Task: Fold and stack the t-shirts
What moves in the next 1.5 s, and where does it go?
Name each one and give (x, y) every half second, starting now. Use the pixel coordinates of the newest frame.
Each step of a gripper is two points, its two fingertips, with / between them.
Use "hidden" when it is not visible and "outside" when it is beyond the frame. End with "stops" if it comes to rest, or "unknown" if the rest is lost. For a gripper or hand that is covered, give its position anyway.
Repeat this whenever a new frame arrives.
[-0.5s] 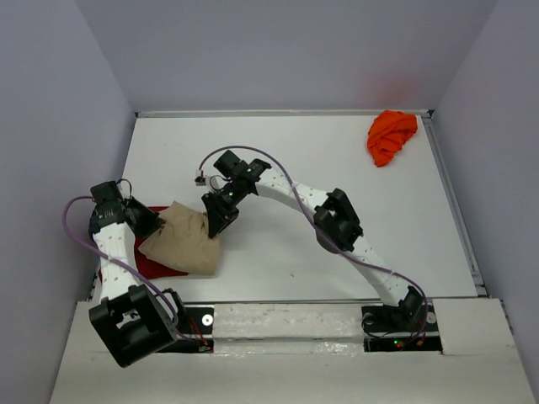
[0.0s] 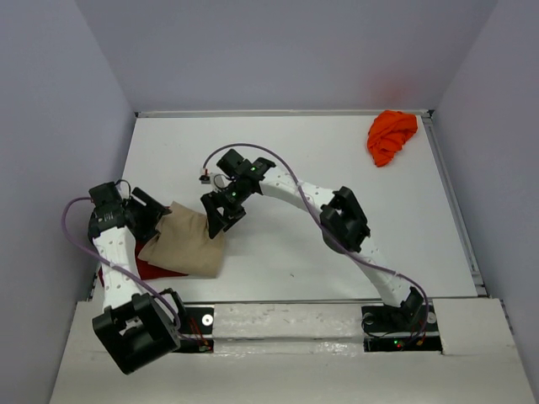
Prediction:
robot's left gripper: (156, 230)/(169, 211) (143, 215)/(158, 196) (196, 180)/(222, 168) (227, 165)/(255, 158)
robot's right gripper: (211, 238)/(223, 232) (236, 229)/(253, 218) (312, 192)/(335, 187) (325, 185)/(353, 180)

